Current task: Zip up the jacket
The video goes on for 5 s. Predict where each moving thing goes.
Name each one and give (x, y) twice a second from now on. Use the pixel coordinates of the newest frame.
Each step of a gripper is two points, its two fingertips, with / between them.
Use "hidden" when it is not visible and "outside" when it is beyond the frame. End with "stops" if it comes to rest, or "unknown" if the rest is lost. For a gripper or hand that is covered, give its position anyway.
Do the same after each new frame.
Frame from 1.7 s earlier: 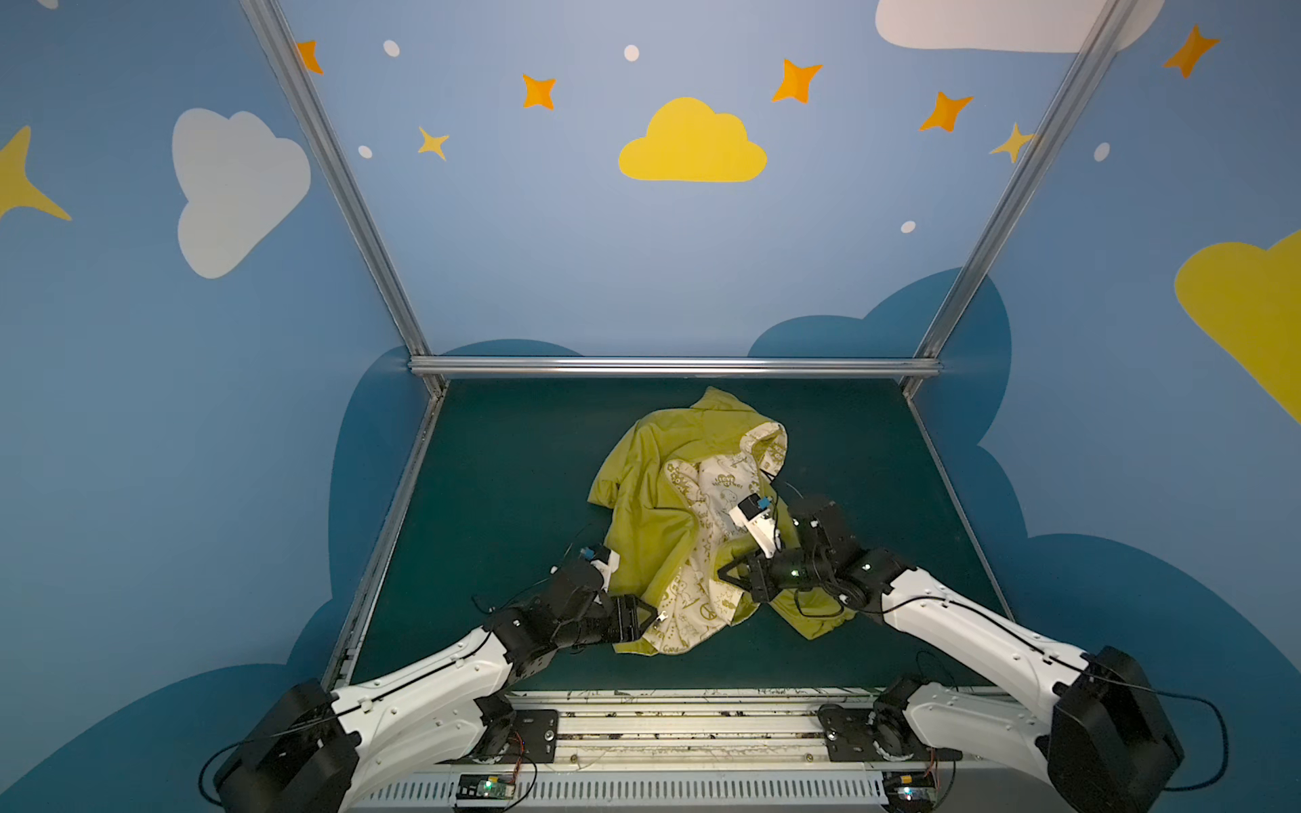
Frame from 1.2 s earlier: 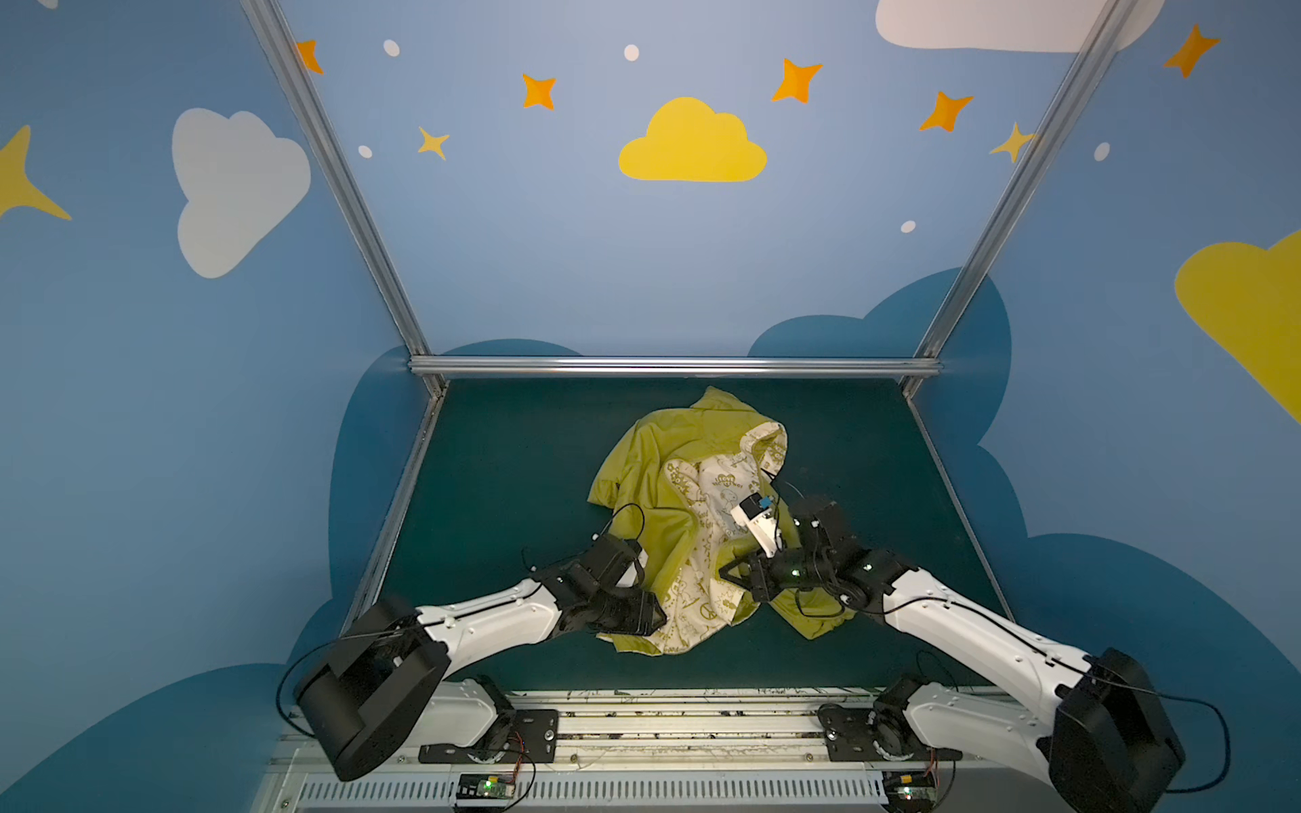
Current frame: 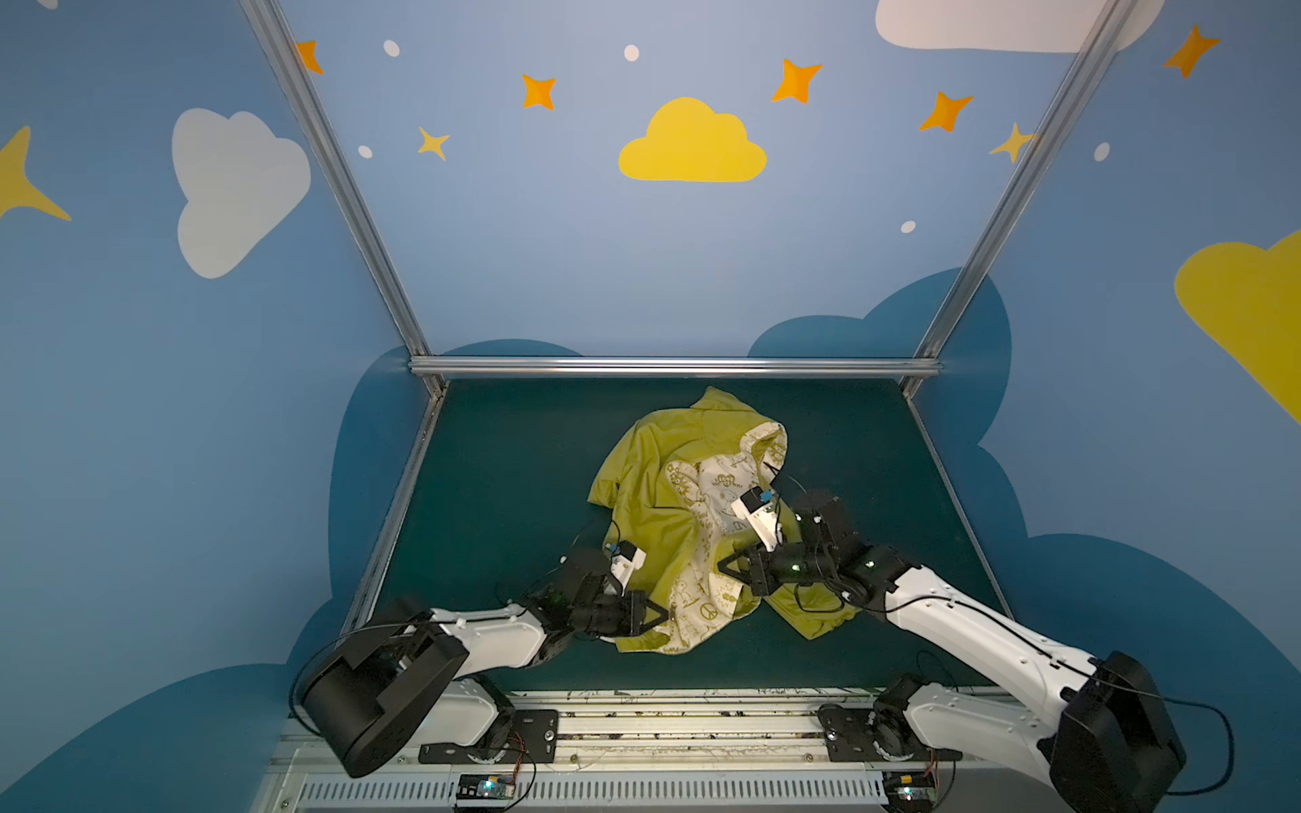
left gripper: (669, 612)/(667, 618) (672, 593)/(670, 600) (676, 575)/(674, 581) (677, 567)/(675, 574) (677, 564)/(675, 570) (676, 562)/(674, 569) (675, 561)/(673, 567) (673, 559)/(671, 567) (673, 562)/(671, 570) stops
right gripper: (718, 563)/(720, 569) (712, 560)/(714, 566) (707, 556)/(709, 562) (702, 556)/(703, 562) (698, 555)/(698, 561) (694, 553)/(694, 559) (691, 555)/(691, 561) (688, 557)/(689, 563) (687, 563)/(689, 569) (689, 573)/(691, 579) (685, 585)/(687, 591)

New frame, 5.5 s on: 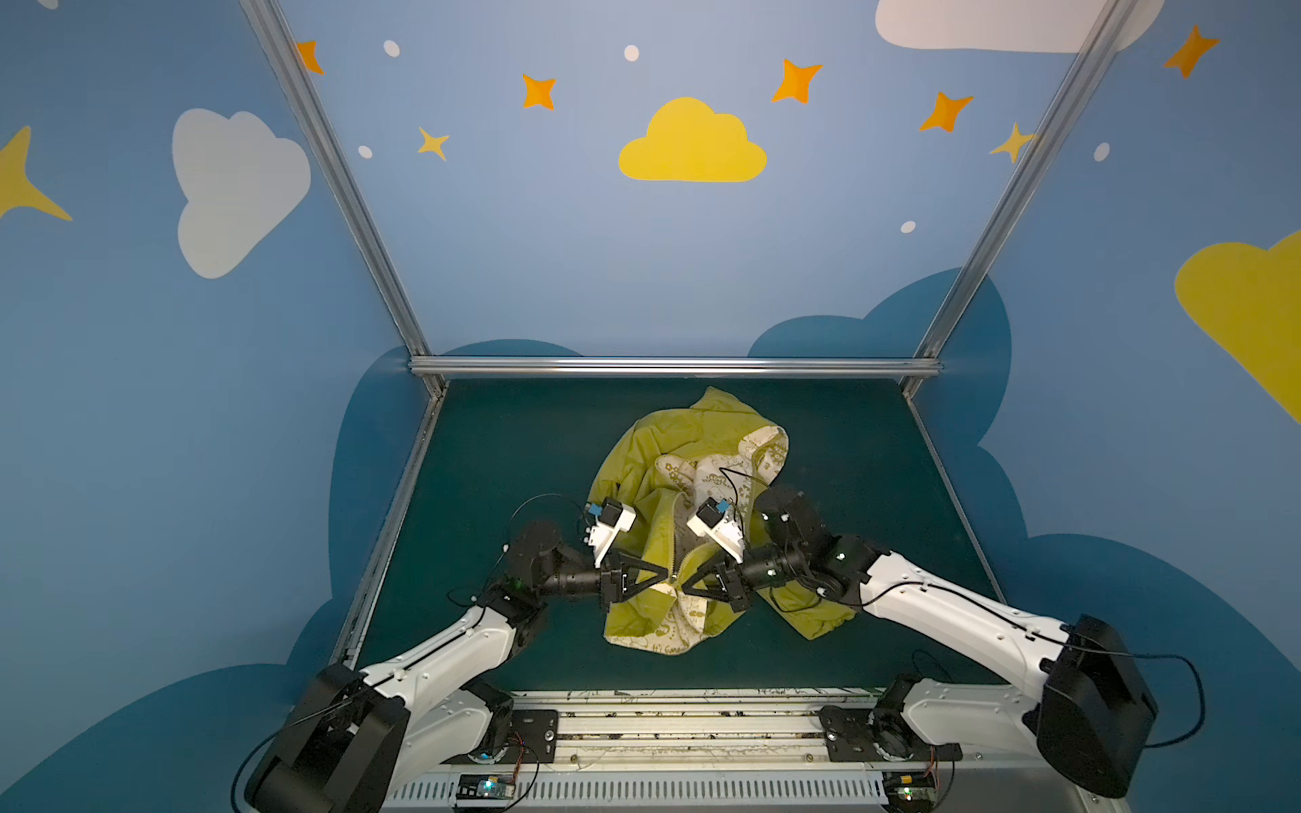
left gripper: (671, 571)/(669, 577) (667, 565)/(665, 573) (670, 568)/(668, 574) (673, 570)/(671, 576) (670, 568)/(668, 574) (664, 559)/(662, 565) (657, 573)/(655, 581) (662, 557)/(662, 565) (657, 547)/(657, 553) stops
right gripper: (681, 585)/(683, 591) (718, 553)/(709, 579) (680, 542)/(678, 566) (669, 562)/(673, 579) (668, 571)/(672, 581) (665, 574)/(669, 581) (669, 563)/(673, 569) stops

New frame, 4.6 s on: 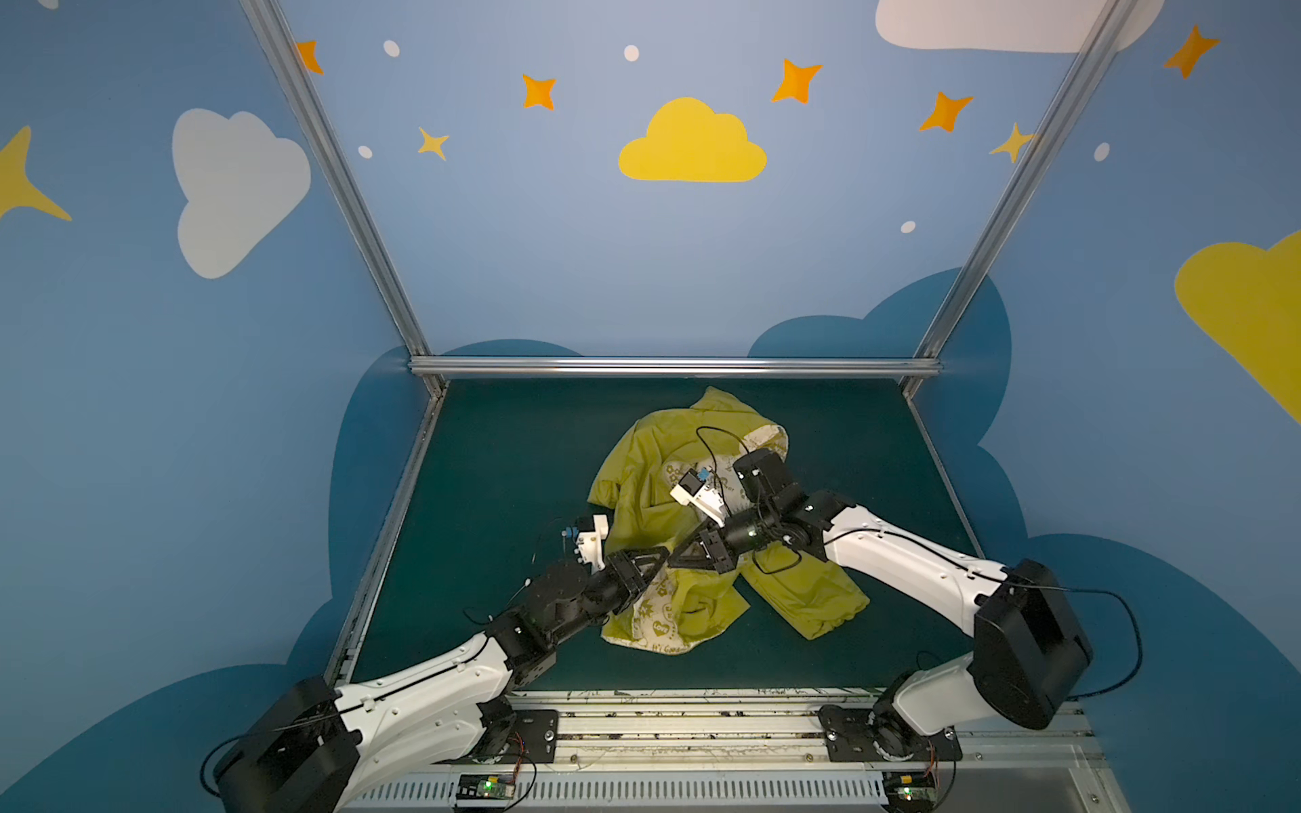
left gripper: (667, 549)/(667, 557) (663, 546)/(663, 553) (659, 547)/(659, 553) (653, 556)/(652, 562) (649, 566)/(647, 572) (646, 570)/(645, 576) (643, 571)/(643, 577) (638, 563)/(638, 569) (644, 557)/(644, 563) (644, 549)/(642, 555) (642, 543)/(640, 549)
right gripper: (667, 559)/(669, 565) (664, 560)/(666, 566) (662, 563)/(664, 569) (659, 569)/(661, 575) (659, 575)/(661, 581) (657, 579)/(660, 585) (655, 581)/(659, 587) (683, 577)/(689, 585) (669, 561)/(673, 569) (657, 569)/(669, 585) (655, 561)/(665, 579)

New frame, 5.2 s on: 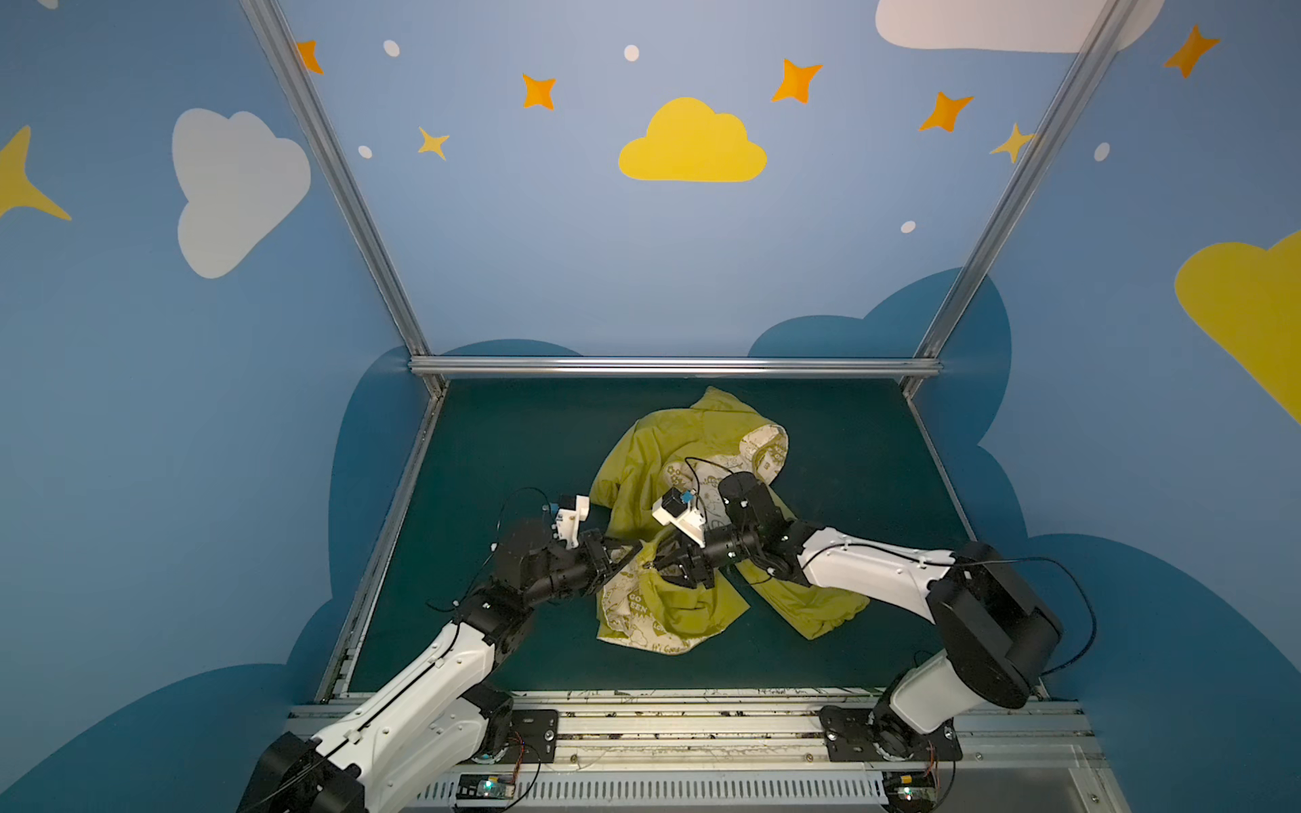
left gripper: (642, 543)/(640, 549) (641, 544)/(639, 551) (638, 545)/(636, 551) (636, 545)/(634, 551) (636, 554)/(634, 560) (634, 559)/(631, 565) (630, 561)/(628, 567) (659, 575)/(657, 582) (661, 592)/(659, 600) (659, 593)/(659, 602) (663, 583)/(663, 591)

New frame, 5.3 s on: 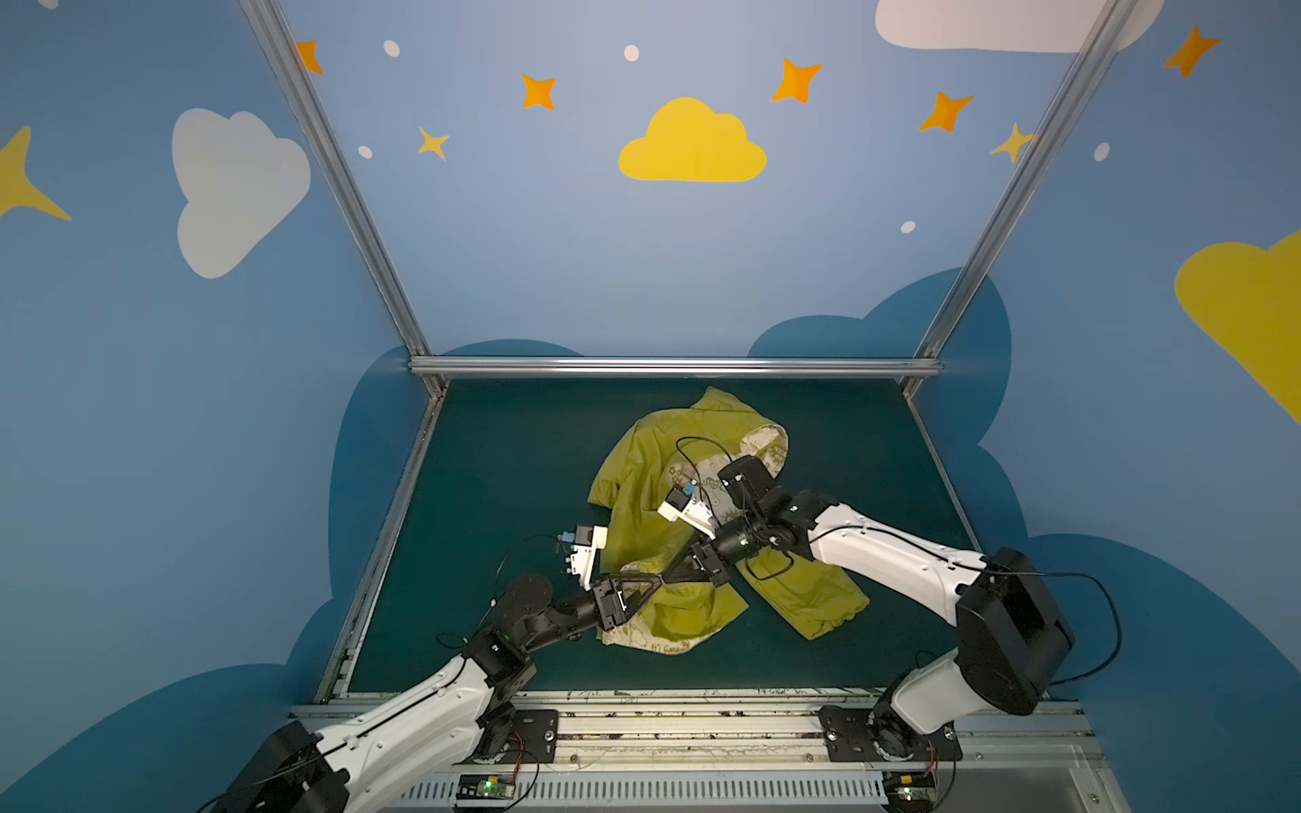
left gripper: (663, 577)/(663, 585) (655, 573)/(653, 581) (644, 577)/(644, 585) (640, 580)/(638, 587) (628, 590)/(626, 597) (612, 609)/(610, 618) (614, 605)/(612, 613) (624, 595)/(622, 603) (640, 606)/(638, 612) (663, 604)/(661, 610) (672, 617)/(668, 623)
right gripper: (661, 575)/(665, 583) (663, 573)/(667, 579) (661, 575)/(667, 581) (662, 575)/(668, 582) (660, 583)/(666, 589) (656, 603)/(662, 610) (643, 599)/(649, 606) (636, 596)/(642, 604) (650, 616)/(657, 624) (663, 610)/(667, 616) (667, 602)/(671, 608)

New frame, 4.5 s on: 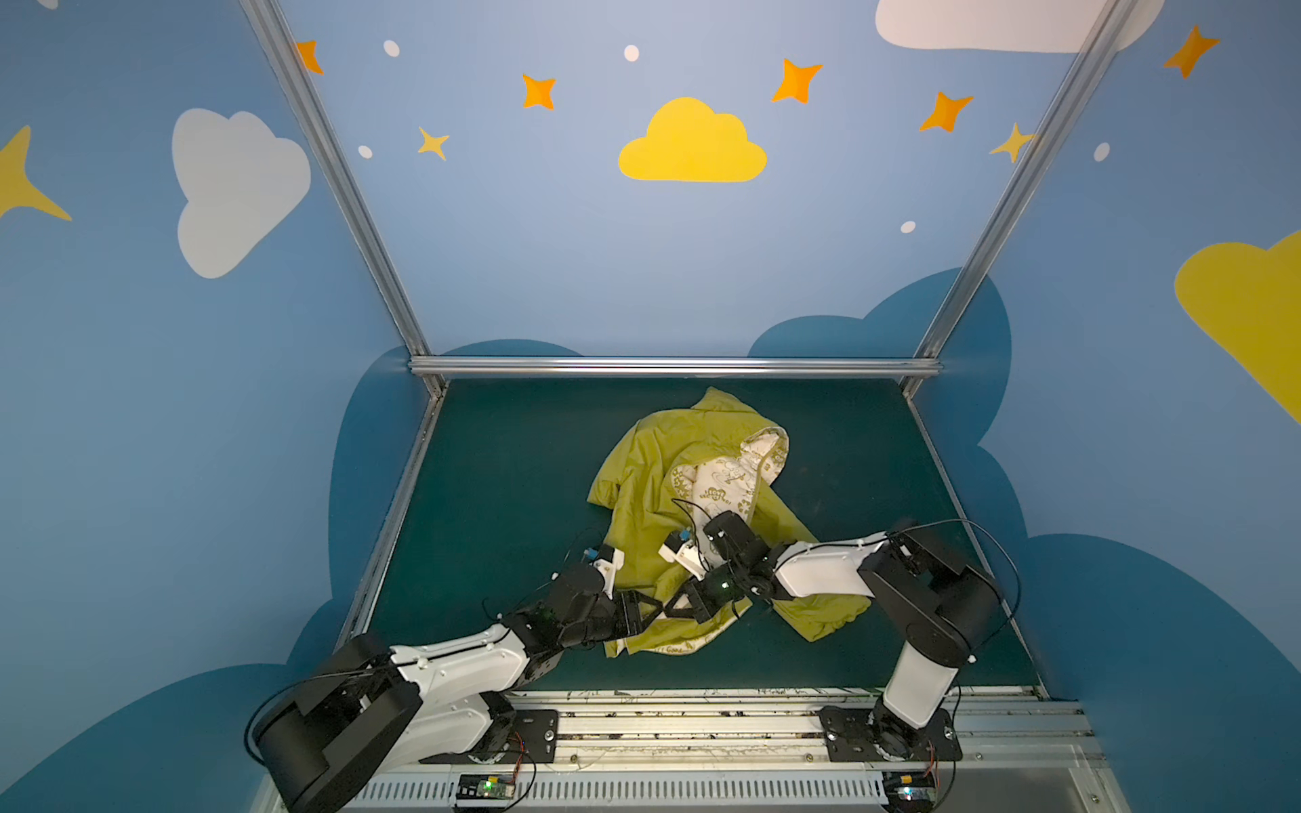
left gripper: (663, 604)/(661, 610) (672, 617)/(668, 623) (665, 606)/(661, 612) (661, 602)/(659, 608) (661, 587)/(659, 594) (661, 577)/(659, 584) (660, 572)/(659, 580) stops
right gripper: (663, 610)/(667, 616) (667, 602)/(671, 608) (665, 604)/(669, 610) (661, 604)/(665, 610) (659, 589)/(664, 595) stops

